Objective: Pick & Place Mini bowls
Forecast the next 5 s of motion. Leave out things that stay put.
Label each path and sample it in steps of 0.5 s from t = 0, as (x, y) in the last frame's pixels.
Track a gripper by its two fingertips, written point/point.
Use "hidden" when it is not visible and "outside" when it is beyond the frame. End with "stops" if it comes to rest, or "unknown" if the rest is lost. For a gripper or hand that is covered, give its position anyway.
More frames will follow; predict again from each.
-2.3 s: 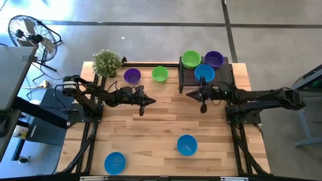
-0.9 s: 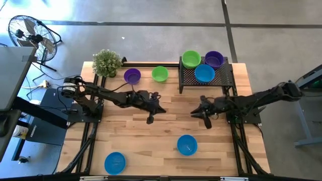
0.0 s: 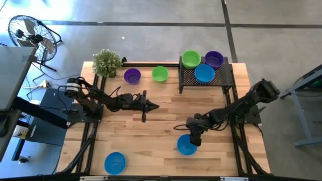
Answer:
blue mini bowl: (187, 145) (191, 129) (195, 114) (196, 109) (196, 109) (196, 109) (196, 109) (195, 107) (194, 105) (192, 98) (203, 70)
robot's right gripper: (189, 136)/(190, 132) (190, 133)/(190, 132) (202, 111)/(202, 111) (201, 105)/(204, 103) (194, 114)/(196, 110) (191, 116)/(194, 110) (192, 117)/(194, 111) (192, 118)/(194, 111) (191, 116)/(191, 115) (189, 108)/(189, 108) (200, 80)/(200, 80)

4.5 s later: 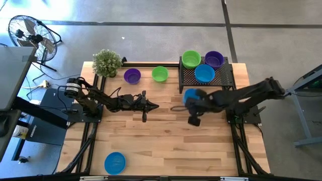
blue mini bowl: (192, 98) (203, 70) (204, 72) stops
robot's left gripper: (159, 106)/(159, 106) (159, 106)/(159, 106) (159, 107)/(159, 107) (159, 107)/(159, 107) (159, 107)/(159, 107) (159, 107)/(159, 107) (159, 107)/(159, 107) (159, 111)/(159, 111) (157, 102)/(157, 102) (149, 88)/(149, 88) (138, 79)/(141, 83)
robot's right gripper: (189, 108)/(189, 108) (200, 80)/(200, 80) (201, 78)/(201, 78) (202, 79)/(202, 79) (201, 80)/(202, 77) (201, 79)/(202, 77) (199, 77)/(200, 73) (192, 88)/(192, 87) (193, 101)/(193, 101) (195, 103)/(195, 103) (194, 104)/(194, 104)

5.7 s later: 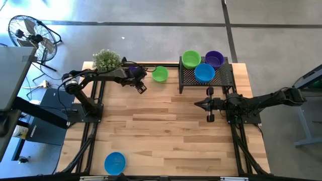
purple mini bowl: (132, 74) hidden hidden hidden (164, 102) (168, 106) (168, 108) (167, 108) (168, 107) stops
robot's left gripper: (137, 79)/(141, 83) (135, 77)/(138, 81) (137, 84)/(138, 84) (149, 95)/(149, 95) (168, 111)/(168, 111) (171, 115)/(171, 116) (167, 113)/(167, 117) (162, 107)/(162, 108) (155, 101)/(155, 101) stops
robot's right gripper: (194, 104)/(194, 104) (194, 104)/(194, 104) (194, 104)/(194, 104) (194, 103)/(194, 103) (194, 103)/(194, 103) (194, 103)/(194, 103) (194, 103)/(194, 103) (191, 103)/(191, 103) (179, 113)/(179, 110) (173, 117)/(172, 112) (171, 115)/(171, 115)

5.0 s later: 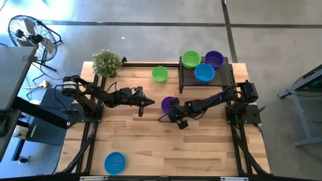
purple mini bowl: (170, 106) (178, 100) (197, 76) (215, 55) (215, 58) stops
robot's left gripper: (155, 102)/(155, 102) (155, 102)/(155, 102) (155, 102)/(155, 102) (155, 102)/(155, 102) (155, 102)/(155, 102) (155, 102)/(155, 102) (155, 103)/(155, 103) (155, 104)/(155, 104) (152, 106)/(152, 106) (152, 116)/(152, 116) (135, 135)/(134, 140)
robot's right gripper: (171, 115)/(171, 115) (176, 115)/(176, 115) (203, 73)/(203, 73) (210, 64)/(210, 64) (210, 65)/(211, 65) (211, 66)/(212, 63) (206, 68)/(206, 68) (198, 86)/(198, 86) (196, 100)/(196, 100) (197, 104)/(197, 104) (196, 104)/(196, 104)

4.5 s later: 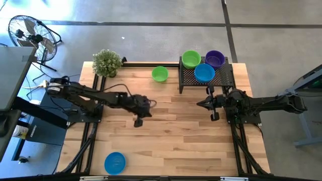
blue mini bowl: (115, 163) (115, 163) (115, 163) (115, 163) (131, 149) (149, 132) (166, 114) (168, 116) stops
robot's left gripper: (152, 116)/(152, 116) (135, 135)/(134, 140) (122, 151)/(120, 156) (121, 151)/(120, 156) (130, 144)/(130, 144) (159, 115)/(159, 116) (164, 107)/(164, 108) (167, 107)/(168, 110) (170, 105)/(170, 105) (164, 102)/(164, 102) (163, 101)/(163, 101)
robot's right gripper: (197, 104)/(197, 104) (196, 104)/(196, 104) (196, 105)/(196, 105) (196, 105)/(196, 105) (196, 104)/(196, 104) (196, 103)/(196, 103) (195, 103)/(195, 103) (195, 102)/(195, 102) (194, 102)/(194, 102) (189, 106)/(189, 106) (182, 113)/(182, 110)

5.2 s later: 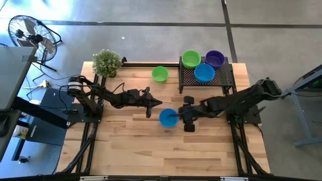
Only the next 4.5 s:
blue mini bowl: (169, 118) (169, 118) (169, 118) (169, 118) (169, 118) (169, 118) (170, 117) (176, 109) (194, 83) (204, 71)
robot's right gripper: (179, 118)/(179, 113) (178, 123)/(176, 116) (177, 126)/(174, 120) (173, 127)/(172, 126) (173, 123)/(173, 123) (174, 124)/(173, 121) (176, 127)/(174, 124) (175, 124)/(174, 124) (196, 91)/(196, 91) (203, 79)/(204, 79)

